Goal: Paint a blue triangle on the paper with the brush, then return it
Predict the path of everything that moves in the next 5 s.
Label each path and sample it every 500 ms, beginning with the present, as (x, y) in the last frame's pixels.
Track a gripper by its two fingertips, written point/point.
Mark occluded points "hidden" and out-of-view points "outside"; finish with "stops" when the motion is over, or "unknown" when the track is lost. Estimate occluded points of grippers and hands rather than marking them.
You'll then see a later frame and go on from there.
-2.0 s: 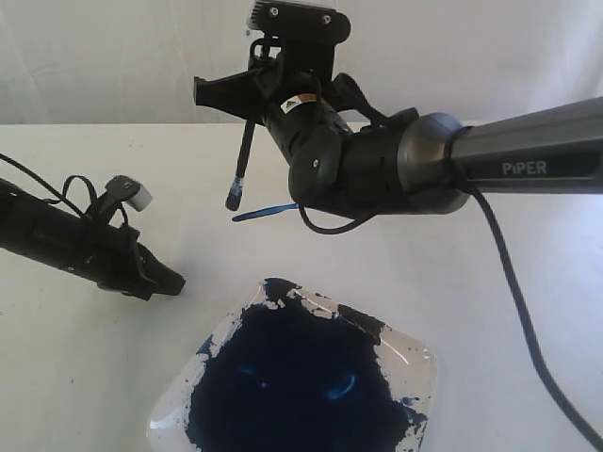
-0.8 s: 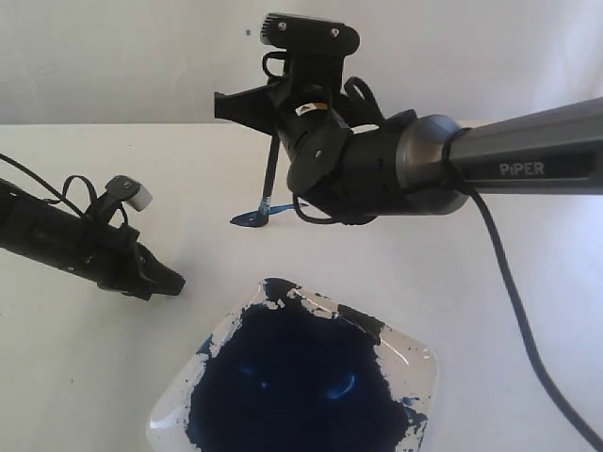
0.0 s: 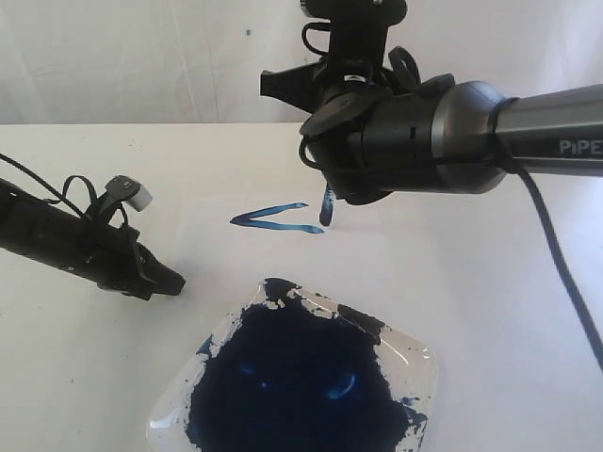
black paintbrush: (336, 136) (327, 99) (322, 97) (307, 101) (295, 102) (297, 95) (298, 98) (298, 100) (295, 102) (296, 103) (296, 107)
robot's right gripper: (340, 70)/(351, 71) (325, 32)/(337, 32) (322, 29)/(332, 29) (315, 37)/(325, 35) (276, 43)/(284, 40) (287, 42)/(296, 40) (287, 47)/(296, 45) (287, 50)/(296, 48) (283, 54)/(291, 52) (283, 60)/(291, 58) (283, 69)/(291, 66)

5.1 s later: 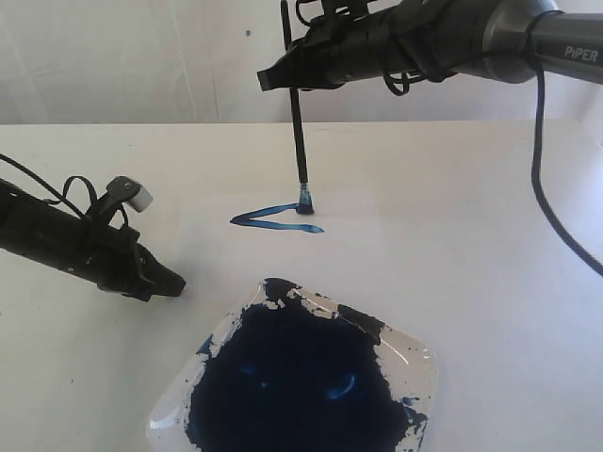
black paintbrush: (296, 107) (303, 110) (306, 112) (308, 114) (310, 116) (314, 111) (315, 105) (329, 41) (375, 139) (393, 184) (359, 240)
robot's left gripper: (183, 289)/(184, 290) (183, 289)/(184, 290) (183, 289)/(184, 290) (183, 289)/(184, 290) (183, 289)/(184, 290) (183, 289)/(184, 290) (183, 289)/(184, 290) (183, 239)/(185, 240) (71, 187)/(74, 188) (73, 193)/(75, 194) (77, 169)/(79, 170)
robot's right gripper: (282, 71)/(290, 68) (291, 74)/(299, 72) (293, 76)/(301, 72) (297, 75)/(305, 72) (297, 80)/(305, 76) (301, 70)/(309, 67) (301, 64)/(310, 61) outside (392, 32)/(405, 33) (412, 121)/(424, 124) (395, 172)/(405, 179)

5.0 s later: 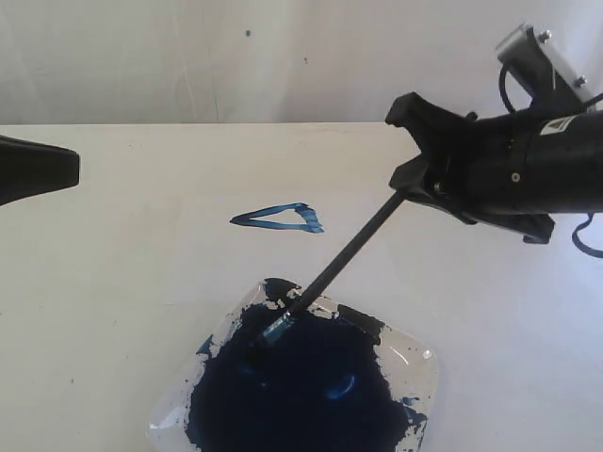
black paintbrush: (359, 240) (356, 276) (353, 312) (351, 329) (351, 330) (352, 330) (352, 333) (352, 336) stops
robot's left gripper: (77, 169)/(79, 170) (96, 181)/(99, 182) (95, 179)/(98, 180) (95, 179)/(97, 180) (95, 179)/(97, 179) (95, 178)/(97, 179) (95, 178)/(97, 179) (95, 178)/(97, 179) (95, 178)/(97, 179) (93, 174)/(95, 175) (73, 183)/(76, 184)
robot's right gripper: (395, 172)/(405, 179) (450, 206)/(459, 215) (419, 255)/(426, 264) (404, 275)/(410, 284) (409, 274)/(415, 283) (412, 271)/(418, 280) (412, 284)/(418, 293) (410, 278)/(425, 299) (403, 269)/(422, 295) (444, 231)/(445, 231) (473, 188)/(473, 188)

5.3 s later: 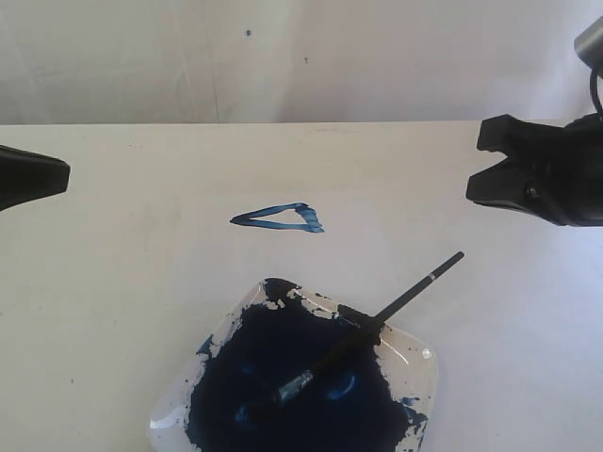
robot's right gripper: (473, 188)/(473, 188) (482, 172)/(482, 172) outside outside outside outside outside outside outside outside outside

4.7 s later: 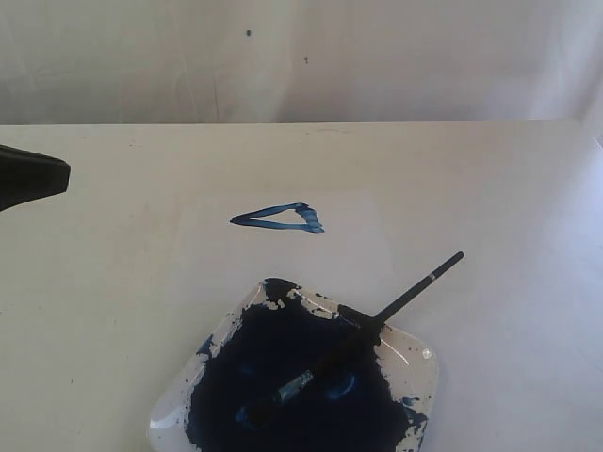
robot's left gripper: (63, 174)/(66, 176) (63, 174)/(66, 176) (63, 174)/(66, 176) (63, 174)/(66, 176) (63, 174)/(66, 176) outside outside outside outside outside outside

